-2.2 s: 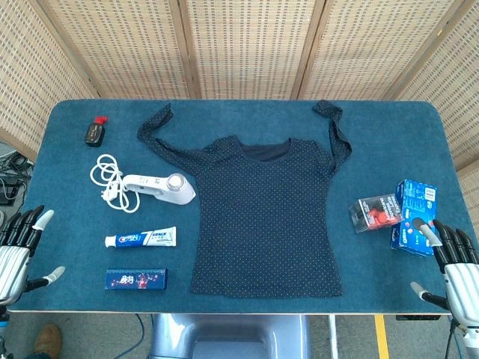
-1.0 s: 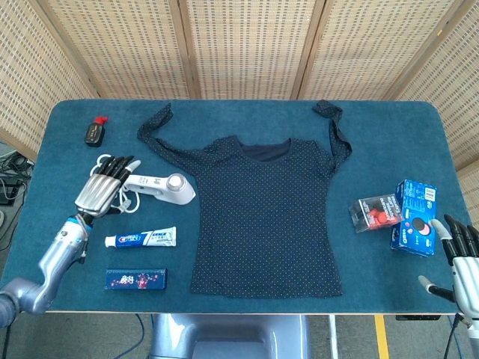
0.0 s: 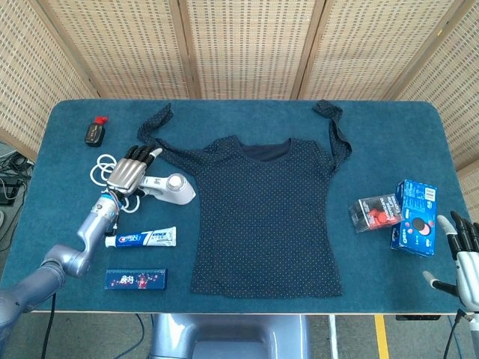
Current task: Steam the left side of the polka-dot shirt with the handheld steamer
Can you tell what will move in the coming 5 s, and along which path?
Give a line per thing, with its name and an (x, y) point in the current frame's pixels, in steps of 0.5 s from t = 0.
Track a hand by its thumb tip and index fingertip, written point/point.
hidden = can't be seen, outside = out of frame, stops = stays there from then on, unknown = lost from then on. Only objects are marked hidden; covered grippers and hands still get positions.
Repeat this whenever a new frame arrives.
white handheld steamer: (155, 186) (156, 184) (156, 183) (156, 183) (155, 184) (168, 183) (212, 196) (250, 224) (258, 237) (247, 232) (234, 221)
left robot hand: (148, 191)/(161, 150) (150, 187)/(163, 145) (153, 186)/(167, 147) (152, 186)/(159, 168) (149, 187)/(157, 168) (161, 186)/(170, 167) (203, 197)/(217, 180) (242, 223)/(259, 209) (251, 236)/(269, 224) (240, 231)/(257, 219) (226, 221)/(241, 209)
right robot hand: (424, 272)/(438, 216) (424, 271)/(437, 215) (421, 271)/(435, 215) (419, 273)/(433, 217) (417, 274)/(429, 218) (417, 274)/(429, 218) (421, 272)/(435, 216) (429, 270)/(446, 214) stops

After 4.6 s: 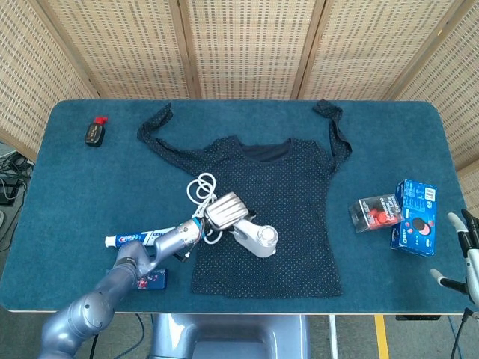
white handheld steamer: (244, 230) (231, 219) (232, 231) (229, 250) (224, 250) (215, 236) (219, 242) (232, 257) (227, 247) (218, 237) (226, 248)
left robot hand: (237, 229)/(253, 218) (223, 219)/(238, 207) (224, 230)/(240, 220) (220, 247)/(239, 240) (215, 247)/(236, 241) (207, 234)/(226, 226) (210, 239)/(230, 232) (223, 253)/(244, 247) (219, 244)/(238, 238) (210, 235)/(228, 227) (218, 244)/(237, 238)
right robot hand: (431, 270)/(448, 213) (429, 271)/(445, 214) (428, 271)/(443, 215) (426, 271)/(441, 215) (427, 270)/(443, 214) (427, 269)/(443, 214) (427, 270)/(442, 214) (427, 270)/(443, 214) (426, 270)/(442, 214) (424, 270)/(438, 215) (423, 271)/(437, 215)

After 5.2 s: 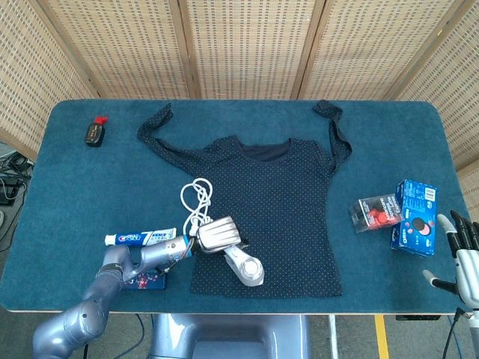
white handheld steamer: (234, 257) (231, 252) (213, 234) (221, 239) (238, 257) (216, 248) (203, 243) (207, 260) (207, 268) (191, 253) (181, 207)
left robot hand: (225, 253)/(245, 247) (222, 249)/(242, 243) (205, 232)/(224, 224) (213, 238)/(232, 230) (229, 254)/(250, 249) (207, 245)/(228, 240) (194, 242)/(214, 236) (198, 256)/(218, 252) (198, 263)/(220, 260) (182, 248)/(204, 242) (172, 208)/(190, 196)

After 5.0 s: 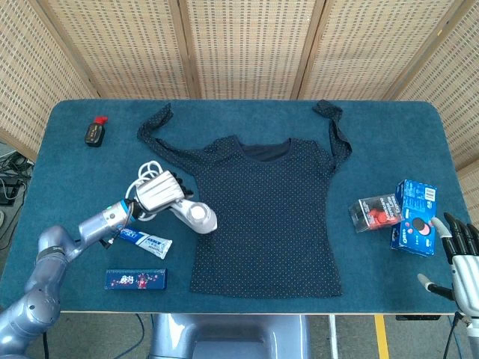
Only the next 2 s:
white handheld steamer: (181, 207) (145, 183) (133, 187) (131, 192) (131, 193)
left robot hand: (172, 208)/(190, 196) (136, 187)/(151, 170) (128, 192)/(143, 163) (128, 199)/(146, 156) (126, 202)/(141, 159)
right robot hand: (418, 274)/(432, 218) (415, 277)/(427, 220) (413, 277)/(424, 221) stops

